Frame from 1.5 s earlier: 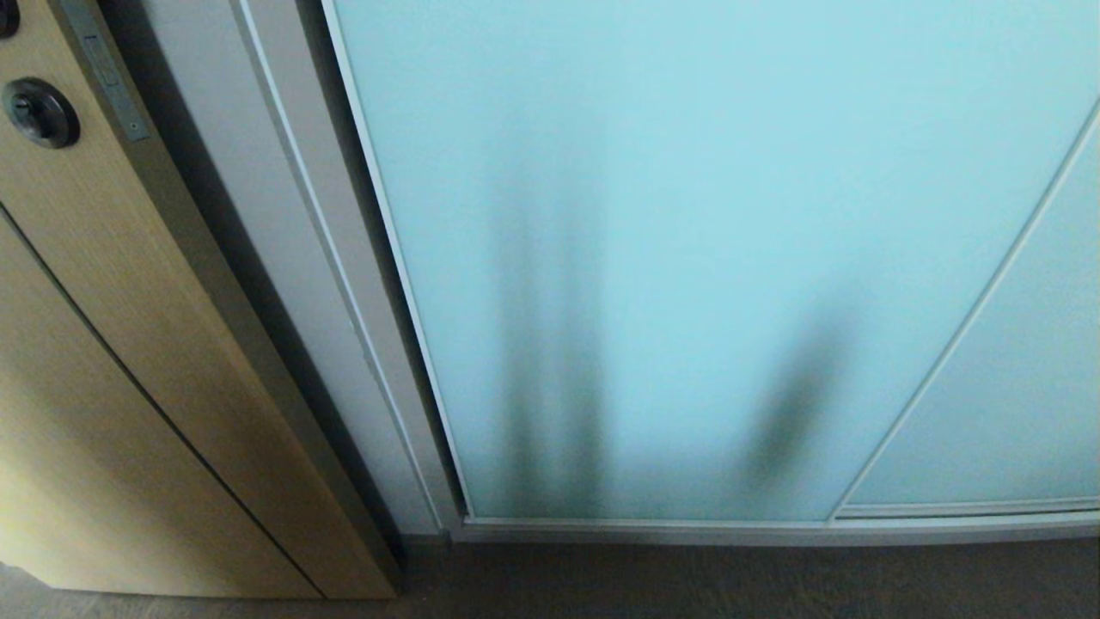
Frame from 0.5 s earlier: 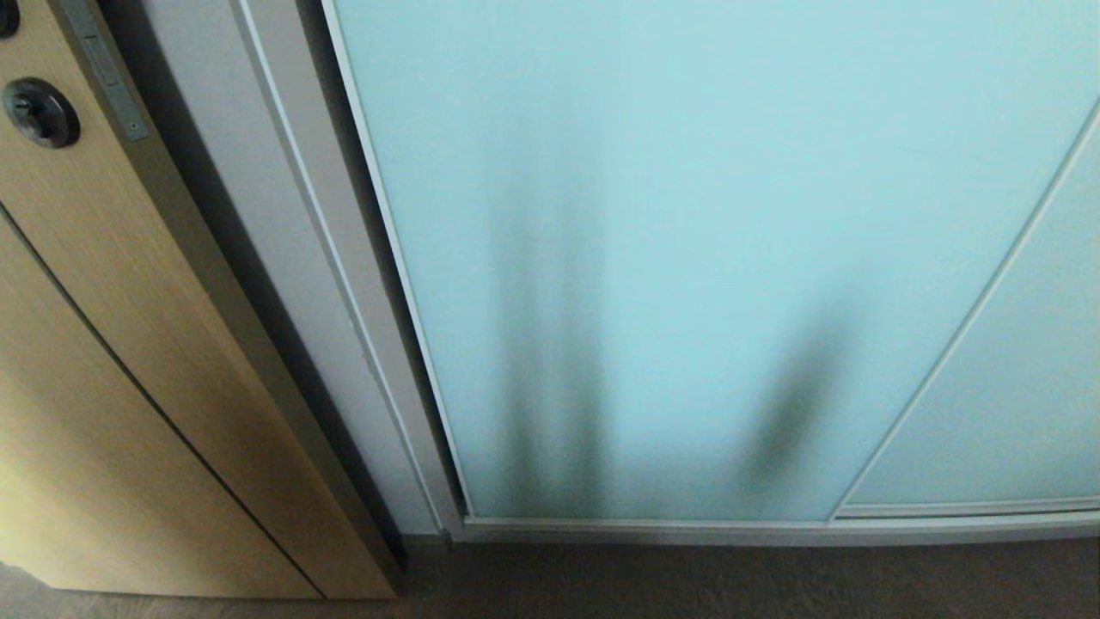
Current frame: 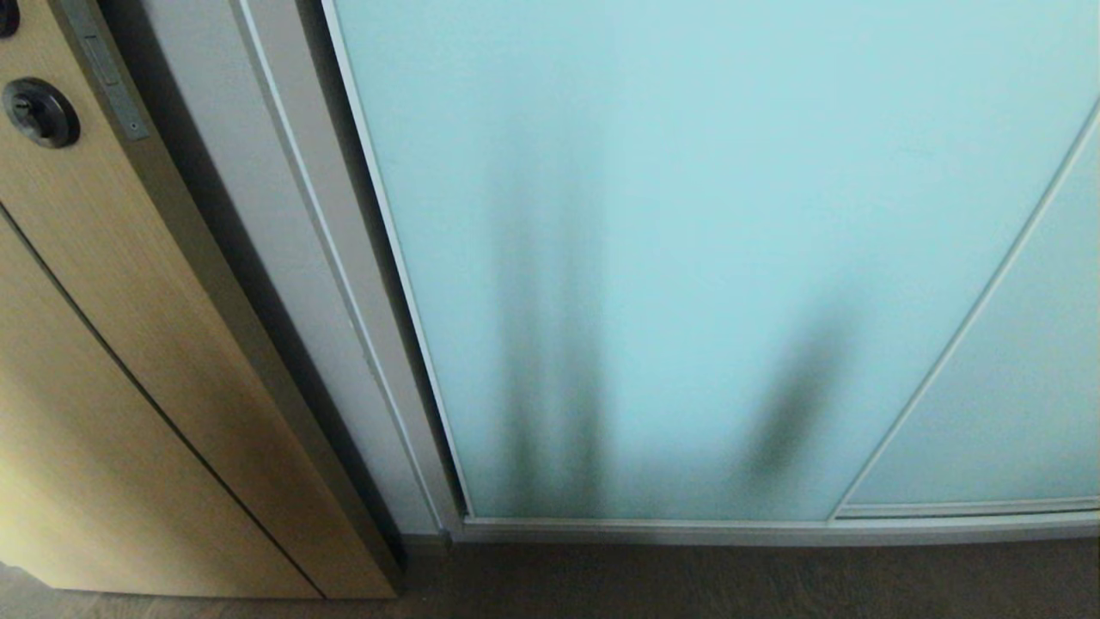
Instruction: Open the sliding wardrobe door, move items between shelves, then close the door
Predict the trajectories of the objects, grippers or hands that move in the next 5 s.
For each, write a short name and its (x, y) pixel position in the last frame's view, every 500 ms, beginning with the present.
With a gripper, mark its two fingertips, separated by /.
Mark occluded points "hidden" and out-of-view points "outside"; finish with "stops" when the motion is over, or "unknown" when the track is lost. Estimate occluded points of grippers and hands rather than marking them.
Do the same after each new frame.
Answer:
robot's left gripper: outside outside outside outside outside (202, 57)/(204, 56) (259, 56)/(261, 56) (268, 65)/(270, 65) (264, 60)/(266, 59) (244, 61)/(246, 61) (264, 85)/(265, 85)

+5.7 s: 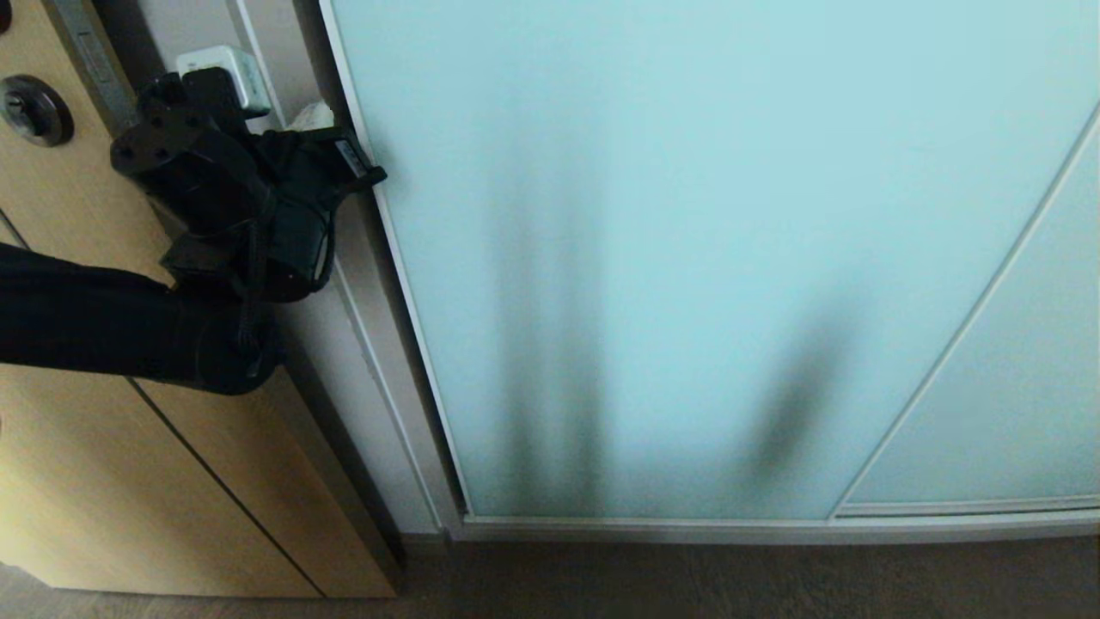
frosted pale blue sliding wardrobe door: (705, 232) (706, 232) (708, 232) (720, 233) (761, 239) (813, 248) (858, 254) (894, 264) (926, 275) (952, 288) (971, 299)
robot's left gripper: (300, 108)/(301, 108) (313, 122)/(315, 122) (329, 134)/(330, 133) (359, 141)/(361, 141) (421, 154)/(422, 154) (522, 166)/(523, 166) (666, 201)/(667, 201) (601, 115)/(603, 115) (377, 141)/(378, 141) (35, 255)/(38, 255) outside

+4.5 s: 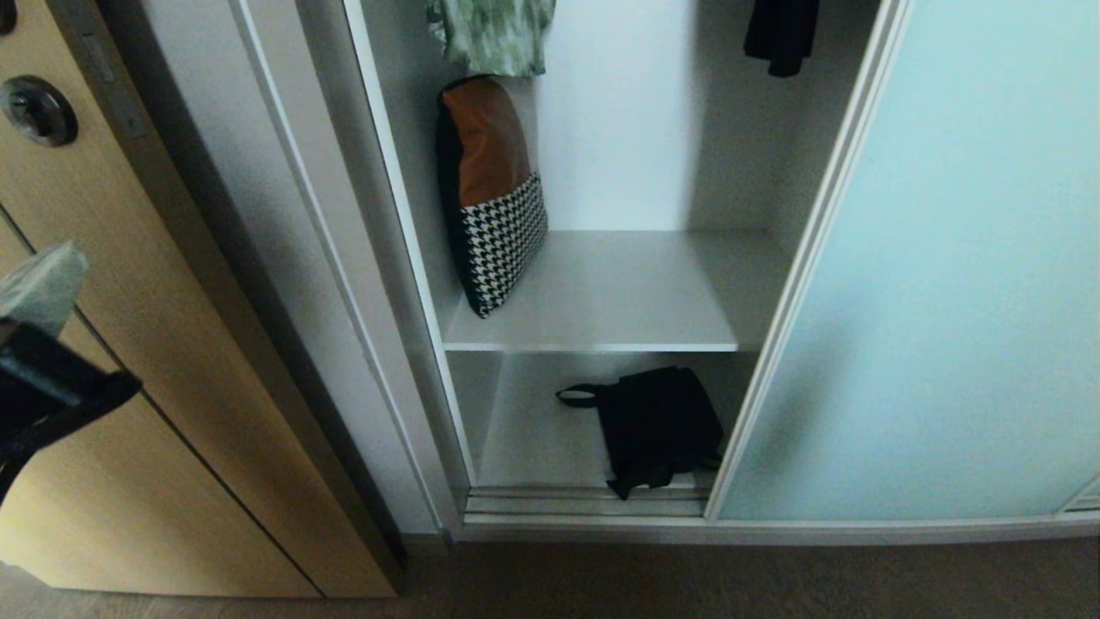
frosted pale blue sliding wardrobe door: (951, 287) (970, 298) (988, 310) (1001, 323) (1008, 330) (1012, 334) (1023, 368) (1030, 396) (1035, 419) (1040, 438) (1042, 433)
robot's left gripper: (60, 238)/(63, 238) outside outside outside stops

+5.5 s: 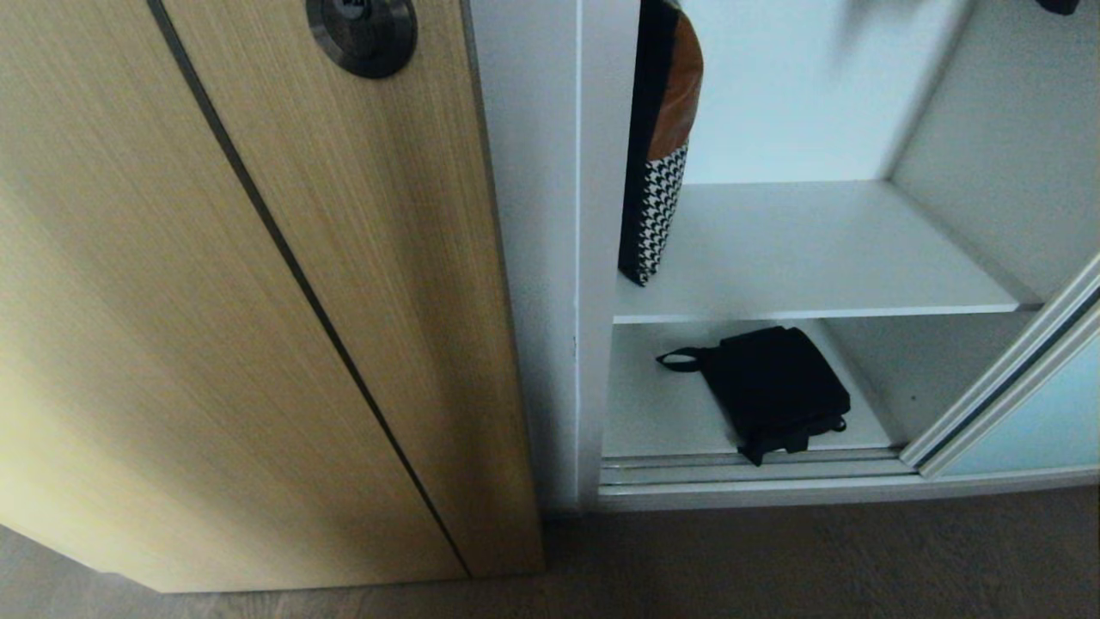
frosted pale blue sliding wardrobe door: (1043, 420) (1048, 406) (1052, 392) (1056, 377) (1062, 363) (1069, 347) (1076, 328) (1084, 313) stops

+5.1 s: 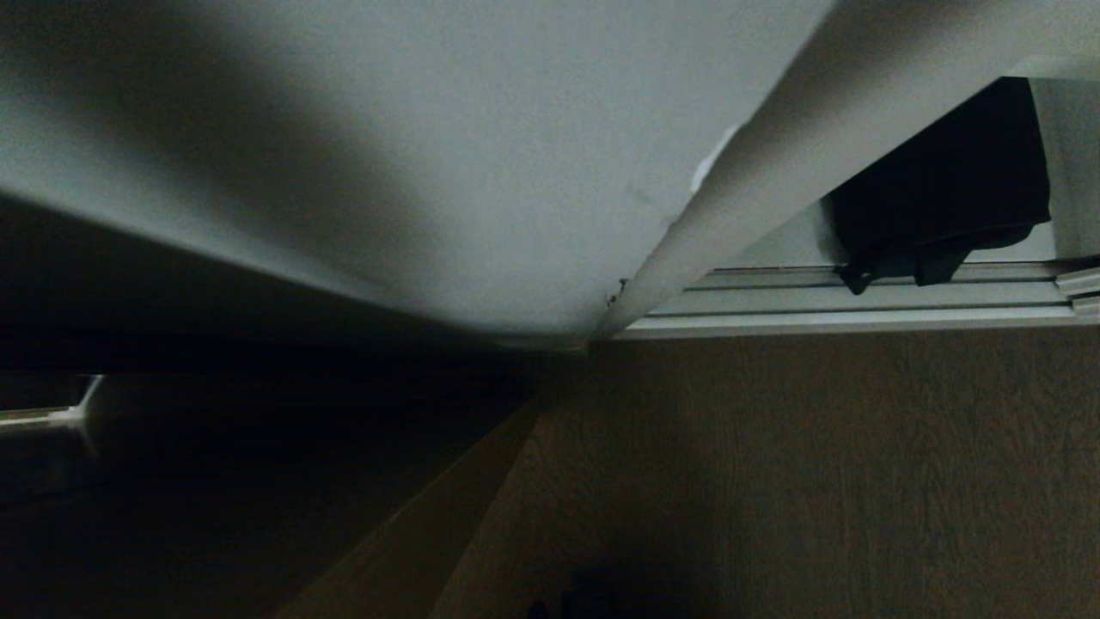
frosted pale blue sliding wardrobe door: (1088, 306) (1088, 306) (1088, 306) (1088, 306) (1088, 306) (1088, 306) (1086, 282) stops

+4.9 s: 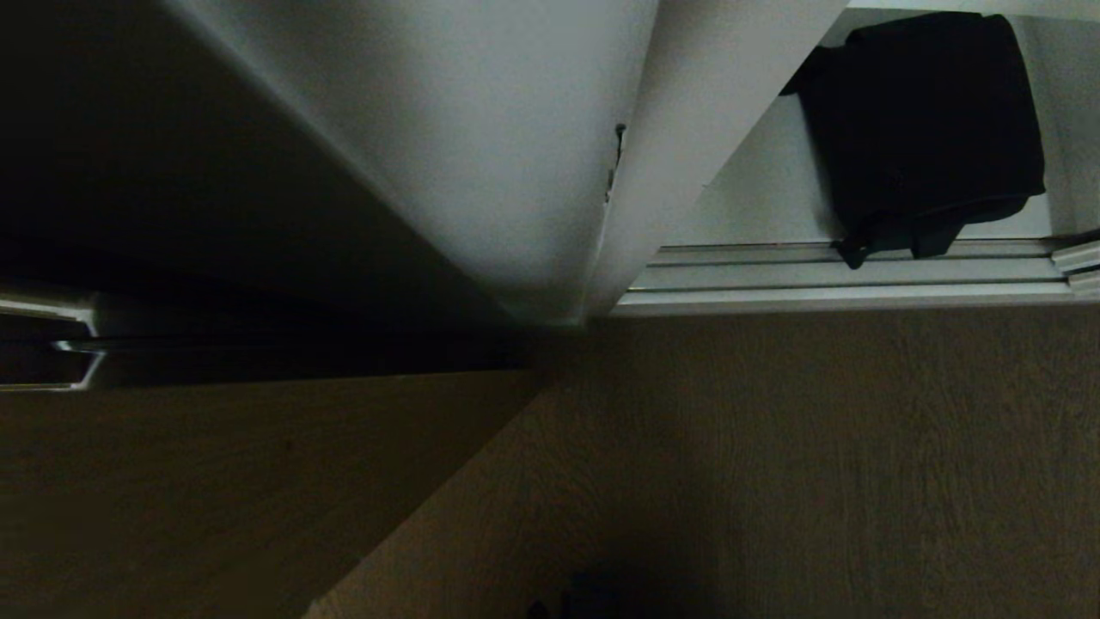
robot's right gripper: outside outside outside outside outside outside outside outside outside (1066, 561)/(1068, 559) (954, 438)/(955, 437)

